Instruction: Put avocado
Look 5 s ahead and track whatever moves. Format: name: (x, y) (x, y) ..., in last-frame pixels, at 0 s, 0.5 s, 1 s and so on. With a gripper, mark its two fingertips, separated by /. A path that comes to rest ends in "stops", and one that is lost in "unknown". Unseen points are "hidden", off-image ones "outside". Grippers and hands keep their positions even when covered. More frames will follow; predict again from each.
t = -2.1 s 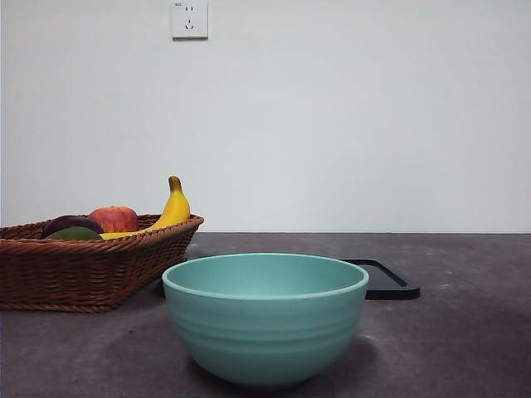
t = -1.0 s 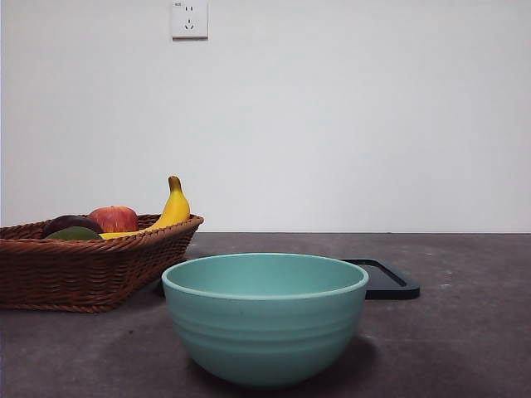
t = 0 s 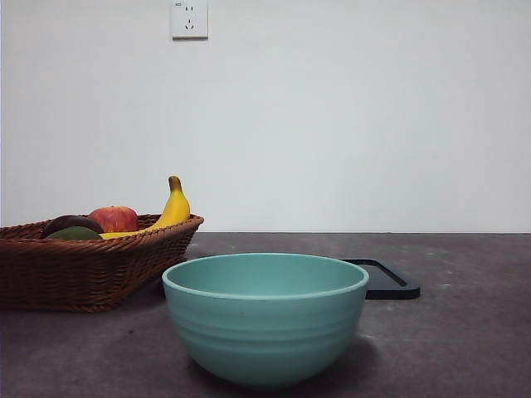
green avocado: (73, 252) (73, 252) (73, 252) (72, 252) (93, 207) (134, 128) (228, 226) (252, 296) (262, 306) (266, 305) (267, 305)
left gripper: outside outside (84, 160)/(7, 167) (105, 251)/(34, 256) (128, 215)/(66, 222) (179, 128)/(115, 140) (278, 230)/(213, 235) (301, 304)/(241, 301) (315, 252)/(258, 257) (245, 137)/(190, 155) (64, 56)/(7, 78)

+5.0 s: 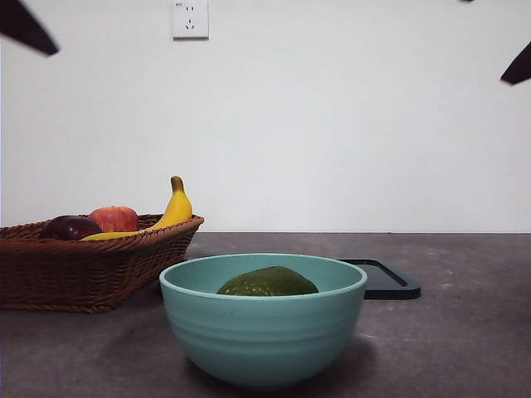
green avocado: (267, 305) (267, 305) (269, 305) (273, 304) hidden (282, 237) (280, 247) stops
teal bowl: (263, 319) (263, 319) (264, 319) (258, 260) (260, 195) (281, 241) (280, 251) stops
left gripper: (56, 52)/(0, 75) (36, 68)/(0, 91) (36, 68)/(0, 91) (36, 68)/(0, 91) (37, 67)/(0, 91) (39, 66)/(0, 90) (39, 66)/(0, 90) (40, 66)/(0, 89) (41, 66)/(0, 89) (43, 61)/(0, 84) (55, 32)/(0, 58)
right gripper: (465, 0)/(504, 81) (363, 164)/(414, 202) (311, 273)/(346, 276) (308, 241)/(321, 238) (305, 183)/(314, 181) (317, 230)/(325, 230) (322, 193)/(338, 197) (338, 112)/(358, 116) outside outside outside

